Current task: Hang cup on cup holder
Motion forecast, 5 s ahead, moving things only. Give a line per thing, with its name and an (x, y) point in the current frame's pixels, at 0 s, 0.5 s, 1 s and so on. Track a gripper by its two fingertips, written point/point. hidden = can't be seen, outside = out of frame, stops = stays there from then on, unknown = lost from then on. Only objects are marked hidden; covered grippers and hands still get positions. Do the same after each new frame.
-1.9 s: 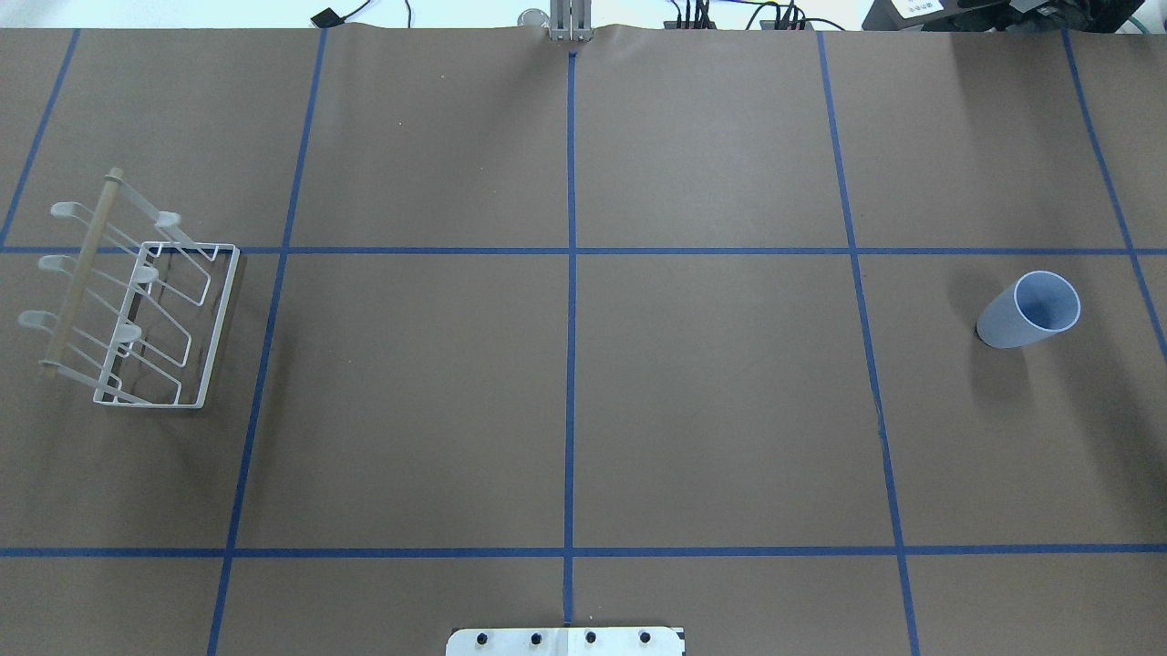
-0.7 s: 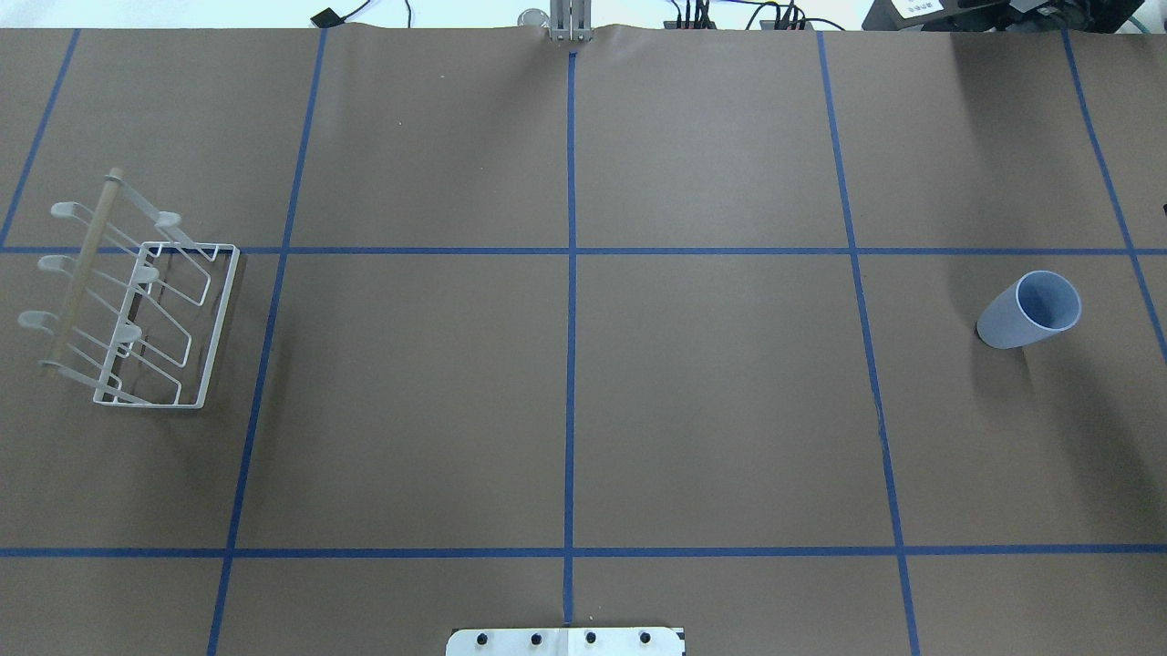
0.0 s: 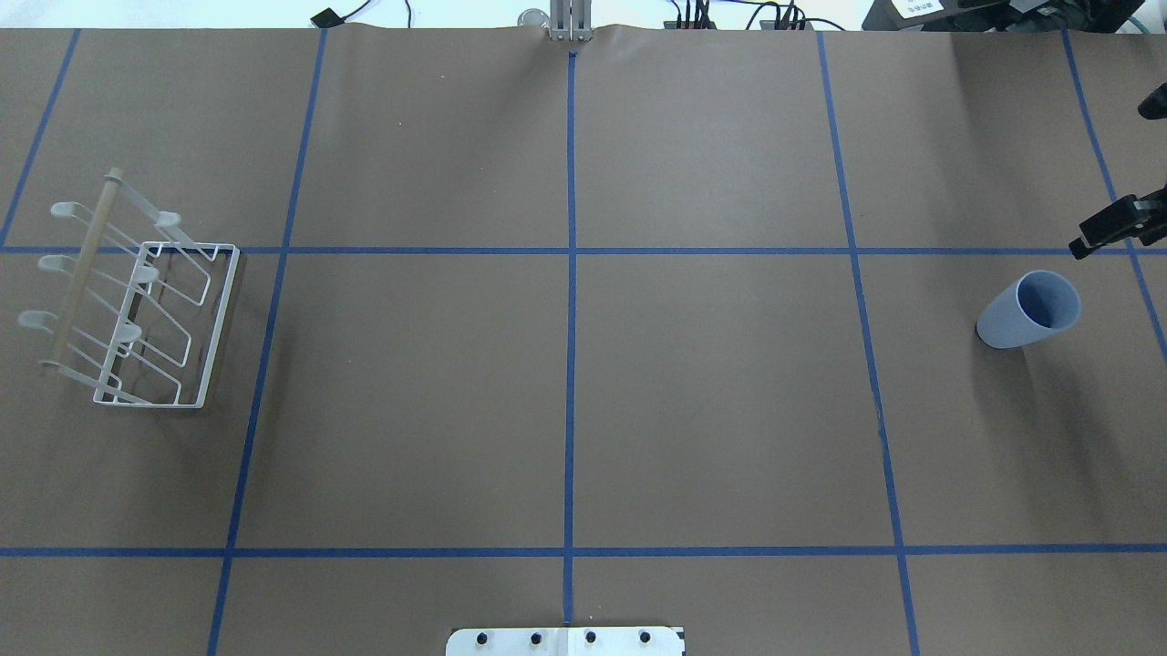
light blue cup: (1028, 310) (1028, 310) (1028, 310) (1014, 300) (975, 260) (907, 179) (872, 126) (873, 133) (870, 196) (806, 240) (743, 282)
left gripper: outside outside outside outside outside outside (92, 66)/(88, 90) (203, 48)/(200, 107) (339, 48)/(358, 141) (476, 136)/(487, 230) (570, 182)/(575, 278)
right gripper: (1072, 248)/(1078, 255) (1044, 279)/(1055, 285) (1044, 293)/(1054, 298) (1039, 285)/(1047, 291) (1008, 248)/(1015, 256) (945, 178)/(951, 185) (919, 135)/(923, 144) (933, 154)/(934, 166) (936, 220)/(936, 236) (874, 261)/(874, 277) (808, 296)/(808, 311)

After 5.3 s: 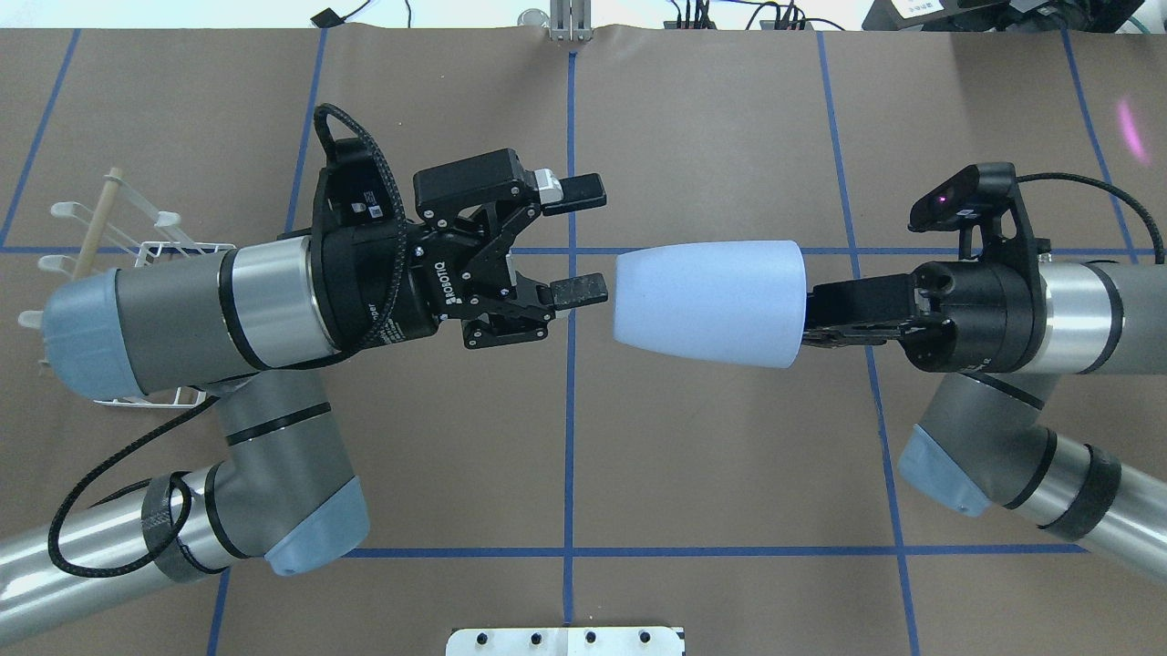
light blue cup: (711, 302) (700, 313) (698, 312) (698, 310) (704, 308) (678, 295) (638, 255) (556, 141) (457, 93) (340, 110) (224, 126)
left gripper: (604, 191)/(605, 288) (621, 205)/(618, 301) (635, 229)/(626, 325) (640, 243)/(634, 340) (648, 263)/(642, 337) (619, 252)/(615, 321) (578, 212)/(574, 281) (513, 99)/(502, 164) (436, 54)/(411, 101) (329, 74)/(300, 106) (223, 94)/(189, 110)
right gripper: (773, 312)/(773, 326) (760, 319)/(760, 333) (759, 317)/(759, 332) (759, 317)/(759, 332) (760, 316)/(760, 332) (779, 283)/(763, 307) (808, 226)/(783, 258) (864, 104)/(857, 131) (920, 47)/(918, 58) (989, 81)/(990, 92) (1058, 114)/(1062, 126)

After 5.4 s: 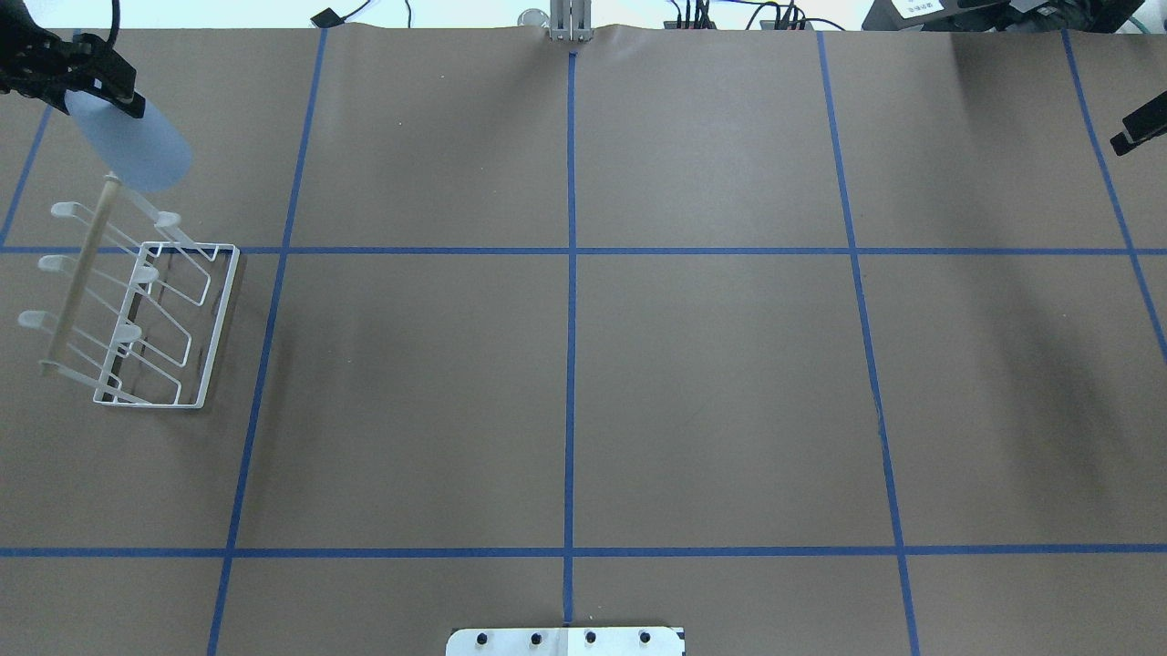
light blue cup: (133, 138) (143, 163) (155, 181) (157, 197) (170, 218) (197, 246) stops
left gripper: (140, 109)/(102, 113) (156, 135)/(117, 138) (170, 154)/(130, 158) (173, 172)/(133, 174) (174, 184)/(131, 186) (171, 190)/(120, 190) outside outside outside outside outside
right gripper: (1112, 140)/(1118, 153) (1119, 163)/(1125, 175) (1118, 169)/(1125, 182) (1118, 169)/(1125, 181) (1123, 174)/(1130, 186) (1134, 186)/(1141, 199) outside outside outside outside outside

